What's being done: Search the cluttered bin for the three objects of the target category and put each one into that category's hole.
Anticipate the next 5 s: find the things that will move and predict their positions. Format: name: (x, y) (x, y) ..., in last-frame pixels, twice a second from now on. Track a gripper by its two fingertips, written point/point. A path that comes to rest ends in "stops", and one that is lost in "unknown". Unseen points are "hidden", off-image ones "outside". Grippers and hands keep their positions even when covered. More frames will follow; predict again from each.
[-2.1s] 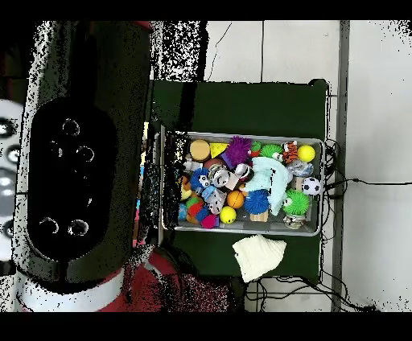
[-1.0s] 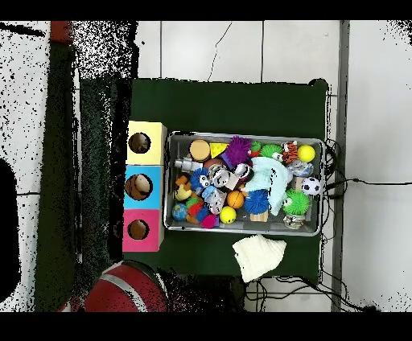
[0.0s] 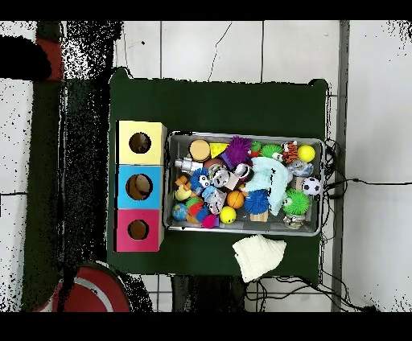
gripper: outside outside (40, 21)/(41, 22) outside outside outside outside outside outside (50, 4)/(50, 5) (70, 6)/(70, 6)

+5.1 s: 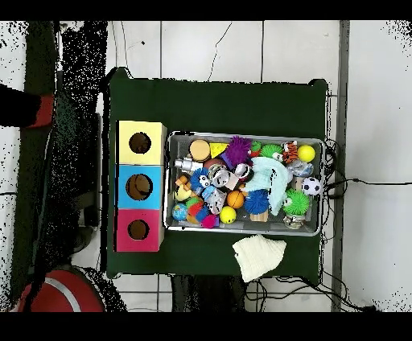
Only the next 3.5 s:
gripper: (72, 4)/(72, 4) outside outside outside outside outside outside outside

